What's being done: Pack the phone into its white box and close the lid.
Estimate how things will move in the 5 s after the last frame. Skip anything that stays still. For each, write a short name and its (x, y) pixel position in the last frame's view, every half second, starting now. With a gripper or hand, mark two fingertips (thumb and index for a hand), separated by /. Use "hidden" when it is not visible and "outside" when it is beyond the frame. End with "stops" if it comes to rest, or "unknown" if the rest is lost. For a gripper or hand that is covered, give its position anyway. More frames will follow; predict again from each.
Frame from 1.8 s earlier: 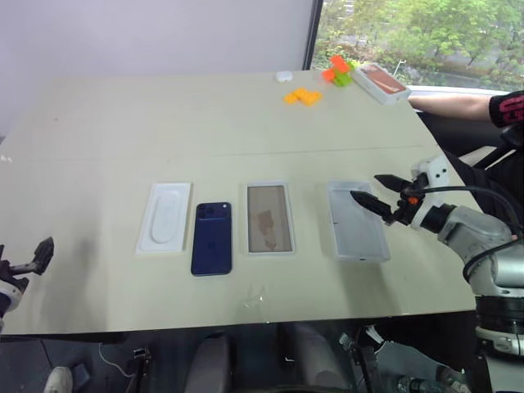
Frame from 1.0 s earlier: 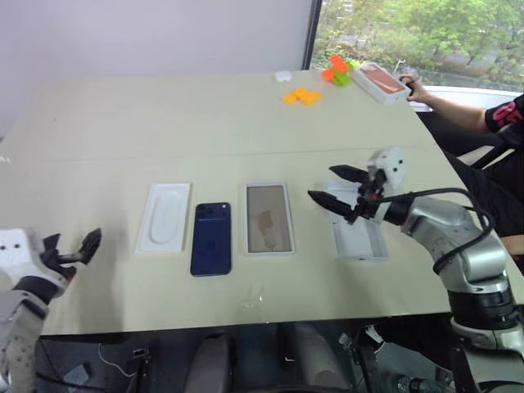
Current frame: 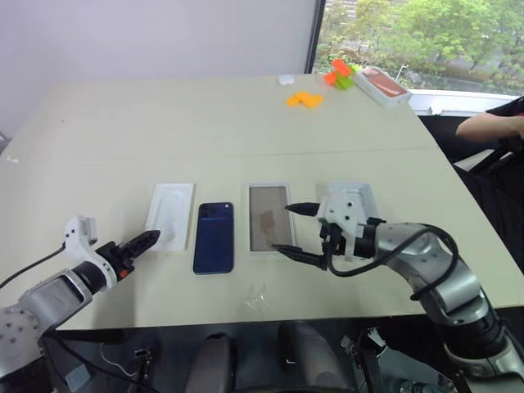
white insert tray: (169, 217) (171, 200) (203, 197) (253, 208) (264, 210) (272, 214) stops
left gripper: (160, 231)/(157, 235) (158, 223)/(155, 227) (187, 223)/(185, 228) (238, 230)/(236, 234) (248, 229)/(246, 235) (256, 233)/(253, 240) (247, 243)/(241, 245) (232, 259)/(221, 247) (217, 275)/(201, 248) (219, 268)/(202, 244) (197, 250)/(174, 243)
right gripper: (272, 245)/(285, 207) (274, 247)/(285, 209) (277, 246)/(288, 208) (280, 242)/(292, 205) (280, 242)/(293, 205) (281, 241)/(293, 204) (281, 236)/(292, 202) (275, 234)/(283, 215) (270, 233)/(274, 227) (267, 221)/(271, 217) (250, 218)/(257, 202)

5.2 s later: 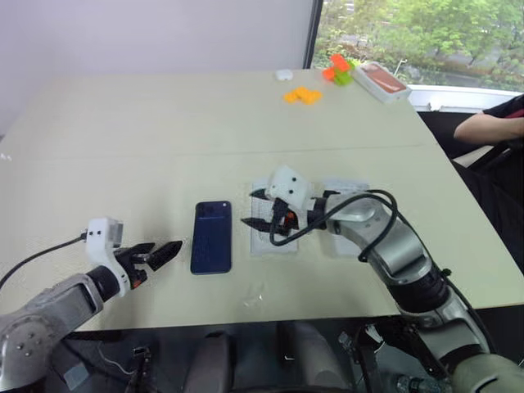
white insert tray: (273, 217) (273, 217) (273, 217) (273, 217) (273, 217) (273, 217) (273, 217) (273, 217) (273, 217) (277, 219) (282, 229)
dark blue phone: (212, 238) (212, 238) (212, 238) (212, 238) (209, 238) (201, 242) (201, 246) (206, 241) (214, 221) (219, 217) (230, 217)
white box base with brown interior: (273, 218) (273, 218) (273, 218) (273, 218) (273, 218) (273, 218) (273, 218) (273, 218) (273, 218) (277, 219) (282, 229)
left gripper: (183, 242)/(156, 244) (194, 239)/(184, 244) (202, 240)/(193, 247) (210, 242)/(196, 248) (210, 241)/(201, 248) (222, 243)/(210, 251) (212, 260)/(208, 264) (212, 260)/(208, 264) (222, 241)/(218, 245) (228, 236)/(224, 240) (239, 237)/(235, 241)
right gripper: (241, 219)/(250, 194) (234, 215)/(238, 208) (229, 231)/(231, 225) (227, 238)/(228, 233) (225, 237)/(227, 232) (219, 241)/(221, 236) (219, 241)/(221, 236) (228, 211)/(230, 208) (280, 224)/(283, 221) (273, 240)/(277, 236) (281, 249)/(284, 246)

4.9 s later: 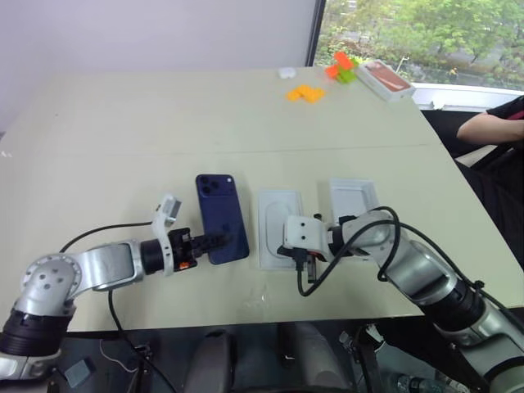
dark blue phone: (222, 218) (264, 213) (275, 219) (280, 224) (278, 226) stops
left gripper: (231, 238)/(227, 242) (272, 233)/(268, 237) (279, 237)/(275, 241) (291, 238)/(282, 243) (296, 237)/(282, 243) (278, 237)/(263, 242) (228, 210)/(202, 207) (218, 213)/(188, 208) (241, 232)/(213, 224) (246, 237)/(220, 227) (237, 234)/(226, 223)
right gripper: (277, 251)/(279, 248) (300, 240)/(303, 237) (310, 238)/(313, 235) (314, 237)/(317, 234) (314, 237)/(318, 233) (314, 233)/(317, 230) (306, 221)/(309, 218) (303, 216)/(307, 212) (308, 225)/(312, 221) (309, 228)/(312, 225) (304, 241)/(305, 236)
human hand: outside outside outside outside outside (511, 110)/(518, 127) (447, 97)/(446, 107) (412, 98)/(408, 102) outside outside outside

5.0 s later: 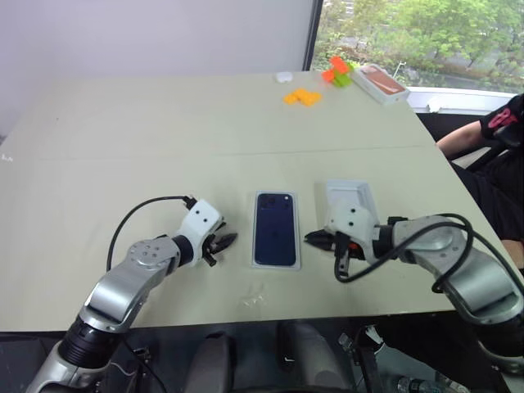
white insert tray: (277, 229) (277, 229) (276, 231) (275, 236) (275, 241) (279, 240) (287, 239) stops
dark blue phone: (277, 229) (277, 229) (276, 231) (275, 236) (274, 240) (278, 240) (286, 239) stops
white box base with brown interior: (277, 230) (277, 230) (276, 232) (275, 237) (275, 242) (279, 241) (287, 240) stops
white box lid with blue phone picture: (357, 221) (357, 221) (357, 221) (357, 221) (357, 221) (357, 221) (357, 221) (357, 221) (356, 220) (349, 201) (303, 207)
left gripper: (237, 234)/(226, 223) (231, 235)/(220, 224) (228, 235)/(217, 224) (228, 235)/(217, 224) (229, 233)/(219, 223) (249, 225)/(237, 214) (256, 225)/(246, 214) (241, 235)/(233, 221) (244, 249)/(237, 232) (241, 246)/(234, 230) (231, 233)/(222, 219)
right gripper: (304, 241)/(305, 236) (295, 284)/(295, 254) (289, 270)/(291, 266) (298, 271)/(301, 267) (305, 272)/(309, 268) (302, 281)/(305, 277) (307, 264)/(310, 261) (321, 219)/(325, 220) (321, 214)/(326, 217) (323, 207)/(328, 209) (284, 208)/(289, 211)

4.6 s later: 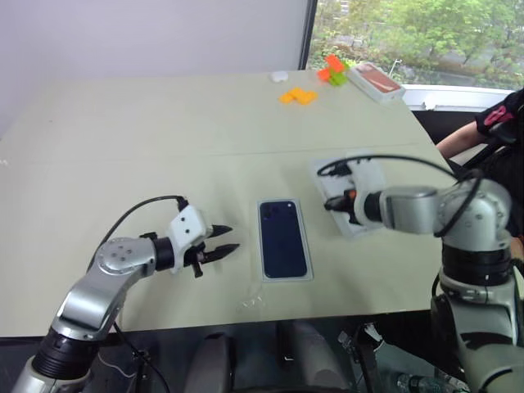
white box lid with blue phone picture: (347, 196) (291, 210) (236, 223) (256, 224) (272, 229) (278, 230) (280, 229) (287, 234) (291, 239) (293, 243) (294, 245)
left gripper: (240, 245)/(232, 228) (228, 230)/(219, 217) (217, 216)/(206, 205) (249, 214)/(239, 199) (259, 213)/(250, 198) (228, 220)/(224, 218) (249, 233)/(246, 229) (259, 243)/(256, 240) (264, 248)/(261, 245) (266, 253)/(263, 249) (268, 249)/(265, 245)
right gripper: (323, 205)/(328, 207) (274, 208)/(280, 212) (225, 212)/(231, 217) (287, 202)/(293, 209) (305, 211)/(323, 192) (311, 214)/(314, 210) (306, 219)/(309, 216) (309, 224)/(312, 222) (313, 229)/(316, 226) (314, 233)/(318, 230) (315, 239)/(318, 236)

